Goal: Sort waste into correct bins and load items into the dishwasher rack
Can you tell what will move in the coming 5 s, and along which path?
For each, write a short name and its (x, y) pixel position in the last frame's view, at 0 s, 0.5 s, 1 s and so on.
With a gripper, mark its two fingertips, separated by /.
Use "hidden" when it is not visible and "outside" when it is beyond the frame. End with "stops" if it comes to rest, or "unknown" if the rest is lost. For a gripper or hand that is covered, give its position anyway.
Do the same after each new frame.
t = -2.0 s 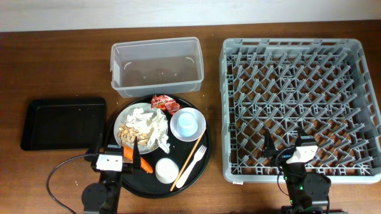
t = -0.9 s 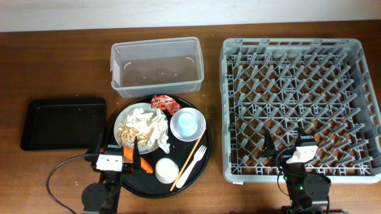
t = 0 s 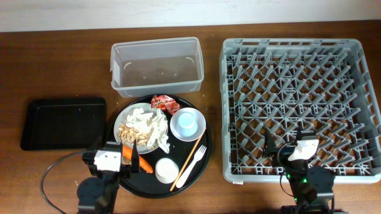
light blue cup: (187, 123) (187, 123) (187, 123) hidden hidden (196, 121) (241, 102) (369, 112) (363, 127) (356, 127) (360, 126)
robot's left gripper: (102, 138)/(135, 141) (102, 135)/(134, 137) (105, 135)/(137, 138) (98, 140)/(130, 139) (89, 151)/(119, 142) (90, 152)/(120, 144) (90, 153)/(120, 144) stops
robot's right gripper: (267, 130)/(298, 128) (263, 118)/(293, 117) (256, 118)/(285, 115) (192, 126)/(216, 110) (177, 129)/(200, 114) (180, 123)/(194, 117) (231, 90)/(250, 89) (377, 97)/outside (368, 112)/outside (350, 107)/(369, 127) (194, 142)/(216, 127)

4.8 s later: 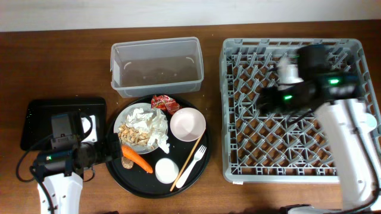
white cup: (167, 171) (167, 171) (168, 170) (231, 129) (317, 124) (348, 141) (350, 141) (349, 142) (346, 144) stops
pink bowl: (188, 124) (188, 124) (188, 124) (188, 124) (188, 124) (188, 124) (188, 124) (188, 124) (188, 124) (188, 124) (194, 118)
robot's right gripper: (253, 107)/(278, 106) (162, 173)/(182, 153) (160, 172)/(175, 160) (194, 125)/(211, 120) (346, 110)/(362, 123) (351, 129)/(364, 142) (352, 129)/(365, 143) (352, 129)/(365, 142) (343, 127)/(360, 145) (212, 114)/(232, 103) (196, 120)/(207, 113)

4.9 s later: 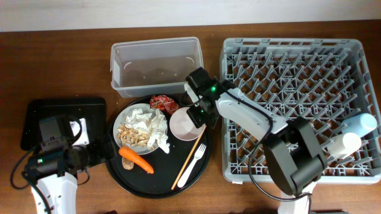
light blue cup: (360, 126) (360, 126) hidden (360, 126) (360, 126) (360, 126) hidden hidden (354, 115) hidden hidden
white cup: (344, 146) hidden (344, 146) hidden hidden (344, 146) hidden hidden (343, 136) (340, 140) (337, 143)
pink bowl: (188, 124) (233, 81) (324, 55) (365, 58) (348, 60) (330, 59) hidden hidden (301, 69) stops
grey dishwasher rack: (299, 111) (299, 111) (299, 111) (299, 111) (299, 111) (299, 111) (296, 111) (294, 111) (293, 111) stops
robot's left gripper: (85, 158)/(114, 147) (85, 158)/(114, 147) (85, 158)/(114, 147) (85, 158)/(114, 146) (84, 157)/(114, 145) (84, 156)/(113, 145) (84, 156)/(113, 144) (84, 155)/(113, 144) (84, 155)/(113, 144) (84, 155)/(113, 144) (108, 126)/(138, 124)
robot's right gripper: (194, 120)/(208, 111) (207, 106)/(207, 106) (371, 42)/(371, 42) (369, 65)/(369, 65) (352, 60)/(352, 60) (329, 67)/(336, 66) (299, 82)/(323, 81) (275, 120)/(281, 120) (234, 152)/(237, 151) (231, 148)/(235, 146) (258, 103)/(289, 107)

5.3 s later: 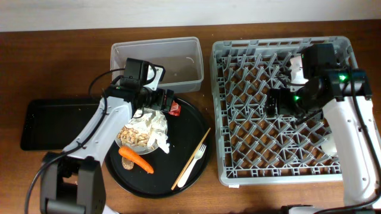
red wrapper: (166, 104) (170, 105) (162, 82) (148, 65) (140, 72) (135, 76) (135, 76) (135, 76) hidden (134, 75) hidden
crumpled white napkin: (158, 132) (158, 132) (158, 132) (158, 132) (158, 132) (160, 133) (162, 136) hidden (160, 82) stops
robot's left gripper: (147, 94)/(173, 99) (158, 102)/(167, 104) (155, 74)/(155, 74) (123, 69)/(152, 73) (151, 133)/(174, 140) (161, 140)/(171, 143) (166, 142)/(166, 142) (149, 59)/(149, 59) (129, 104)/(159, 110) (154, 115)/(179, 118) (167, 115)/(167, 115)

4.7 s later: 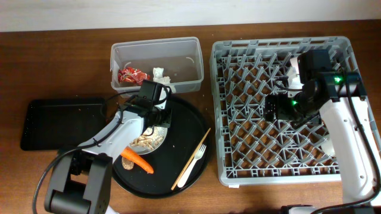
crumpled white napkin: hidden (139, 120) (139, 120) (139, 120) (140, 119) (145, 103) (153, 79) (158, 65) stops
orange carrot: (136, 159) (136, 159) (136, 159) (136, 159) (136, 159) (136, 159) (136, 159) (136, 159) (136, 158) (117, 142) (81, 128)
white plastic fork: (192, 166) (192, 166) (192, 166) (192, 166) (192, 166) (192, 166) (192, 166) (191, 167) (189, 169) (188, 171) (186, 172)
wooden chopstick: (191, 159) (191, 160) (190, 160) (190, 160) (190, 160) (190, 160) (190, 160) (190, 160) (189, 162) (188, 164) (187, 165)
brown round food scrap: (127, 162) (127, 162) (127, 162) (127, 162) (127, 162) (127, 162) (127, 162) (127, 162) (127, 159) (128, 156) (129, 155)
robot's left gripper: (163, 116)/(172, 117) (158, 64)/(158, 64) (125, 82)/(155, 82) (125, 125)/(153, 126) (137, 127)/(146, 127) (141, 109)/(141, 109) (141, 70)/(167, 72) (127, 162)/(155, 149) (130, 161)/(145, 151) (133, 157)/(138, 153) (75, 125)/(78, 119)

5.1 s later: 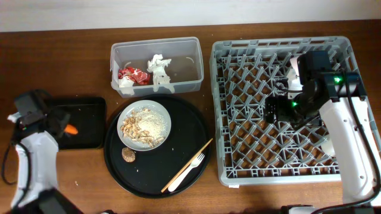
grey plate: (144, 125) (144, 125) (144, 125) (145, 125) (144, 125) (140, 126) (130, 125) (103, 119) (91, 110) (83, 100) (78, 94)
rice and peanut shell scraps: (143, 127) (143, 127) (143, 127) (145, 127) (144, 127) (140, 129) (129, 127) (103, 121) (93, 121) (89, 123) (87, 124)
white plastic fork: (186, 172) (186, 172) (186, 172) (184, 174) (186, 173) (192, 167) stops
wooden chopstick: (187, 165) (187, 165) (187, 165) (185, 167) (186, 166) (191, 160) stops
robot's left gripper: (60, 126)/(63, 120) (52, 129)/(70, 105) (164, 127)/(185, 128) (168, 133)/(185, 136) (169, 136)/(171, 136) (165, 133)/(165, 133) (158, 131)/(158, 131) (127, 118)/(127, 118) (114, 103)/(114, 103) (90, 91)/(90, 91) (76, 89)/(76, 89)

